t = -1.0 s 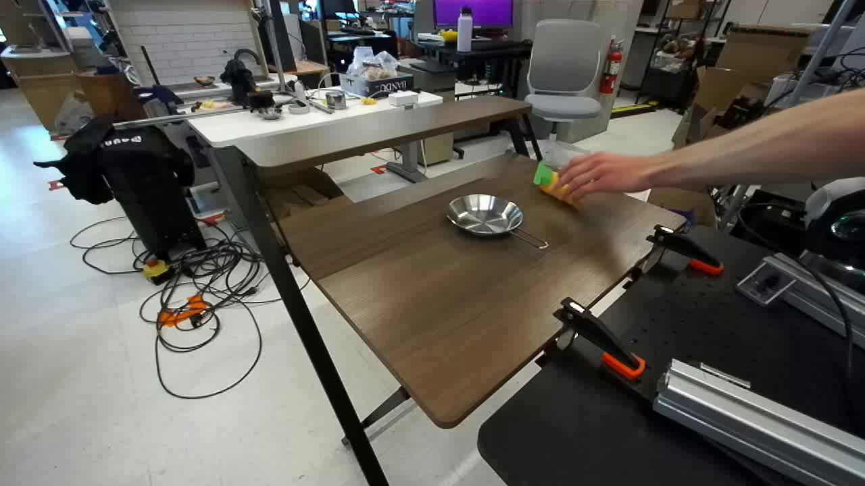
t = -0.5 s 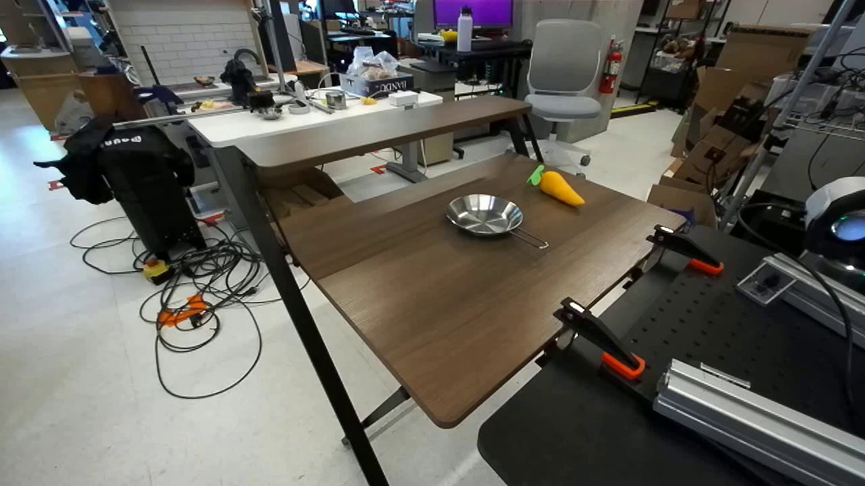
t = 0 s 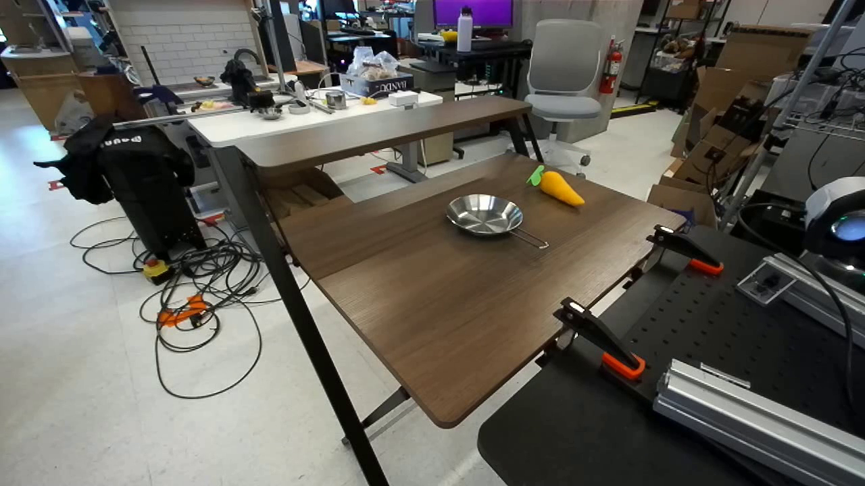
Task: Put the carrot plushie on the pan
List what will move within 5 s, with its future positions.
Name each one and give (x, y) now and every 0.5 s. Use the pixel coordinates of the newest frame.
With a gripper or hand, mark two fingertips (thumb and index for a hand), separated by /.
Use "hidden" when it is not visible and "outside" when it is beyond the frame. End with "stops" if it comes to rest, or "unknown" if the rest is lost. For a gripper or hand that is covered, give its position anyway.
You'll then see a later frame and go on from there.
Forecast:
gripper: outside outside outside outside (673, 38)/(637, 48) (648, 90)/(611, 100) (620, 121)/(585, 132) (593, 143)/(560, 156) (575, 163)/(545, 176) (574, 177)/(545, 190) (569, 187)/(551, 195)

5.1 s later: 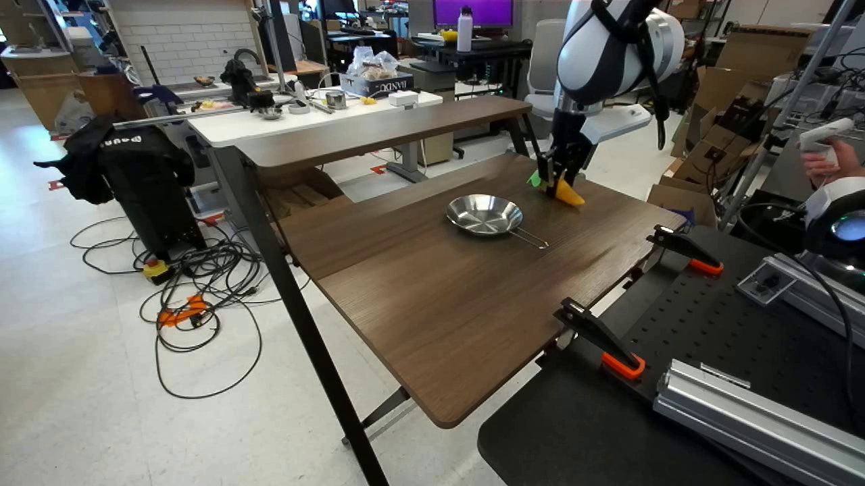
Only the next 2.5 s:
orange carrot plushie: (557, 188) (552, 185) (527, 179) (500, 177) (481, 194) (477, 209)
human hand: (834, 142)/(803, 157) (855, 118)/(827, 135) (864, 106)/(844, 121) (864, 111)/(849, 124) outside outside
gripper: (567, 187)/(551, 194) (555, 188)/(551, 190) (530, 182)/(527, 183) (498, 179)/(495, 181) (480, 194)/(476, 197) (489, 191)/(470, 202)

